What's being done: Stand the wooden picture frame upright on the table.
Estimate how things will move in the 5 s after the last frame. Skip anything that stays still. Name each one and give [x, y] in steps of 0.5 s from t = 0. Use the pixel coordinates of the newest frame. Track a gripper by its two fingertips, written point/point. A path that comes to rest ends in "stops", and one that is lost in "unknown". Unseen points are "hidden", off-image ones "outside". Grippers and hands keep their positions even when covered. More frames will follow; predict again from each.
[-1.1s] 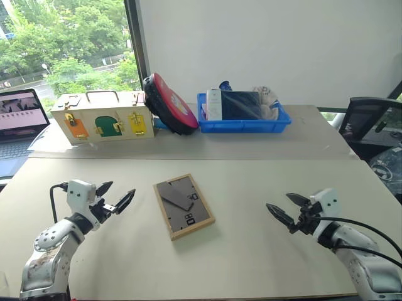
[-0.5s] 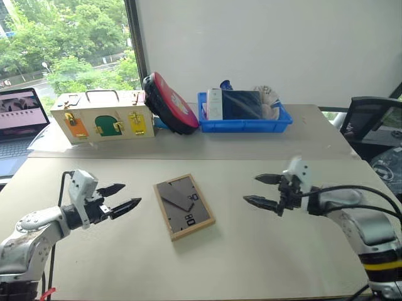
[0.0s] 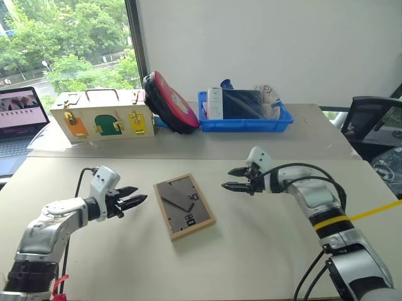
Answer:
wooden picture frame: [184, 206] [190, 206] [194, 220] [184, 222] [186, 221] [190, 221] [191, 221] [188, 212] [188, 202] [201, 196] [202, 203]
left gripper: [138, 188]/[148, 196] [163, 201]/[165, 203] [171, 213]/[173, 214] [138, 227]/[142, 231] [147, 223]/[156, 230] [173, 224]/[183, 229] [187, 231]/[195, 234] [182, 226]/[188, 226] [179, 218]/[183, 217] [189, 213]/[194, 212] [191, 218]/[195, 217]
right gripper: [227, 173]/[221, 185] [214, 201]/[212, 203] [220, 226]/[219, 229] [235, 217]/[233, 219] [231, 215]/[229, 217] [220, 213]/[218, 215] [213, 213]/[211, 214] [217, 203]/[215, 205] [218, 188]/[215, 193] [201, 171]/[197, 190] [202, 184]/[198, 215]

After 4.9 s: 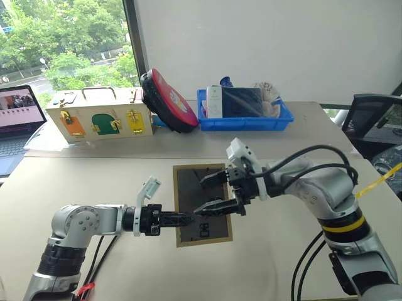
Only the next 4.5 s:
wooden picture frame: [202, 204] [198, 199] [183, 191] [184, 175] [188, 179] [196, 172] [213, 130] [202, 162] [197, 175] [195, 178]
left gripper: [191, 219]/[195, 219] [187, 213]/[191, 212] [171, 205]/[175, 204] [172, 188]/[176, 186] [177, 191]/[182, 189] [164, 173]/[166, 186] [149, 160]/[157, 184] [145, 171]/[155, 196] [143, 178]/[154, 202] [144, 178]/[155, 201]
right gripper: [200, 182]/[193, 212] [216, 182]/[217, 217] [237, 162]/[233, 190] [216, 164]/[218, 189] [203, 166]/[207, 176] [212, 163]/[215, 175] [225, 141]/[224, 146] [216, 168]/[213, 173] [211, 183]/[209, 189] [208, 193]/[205, 200]

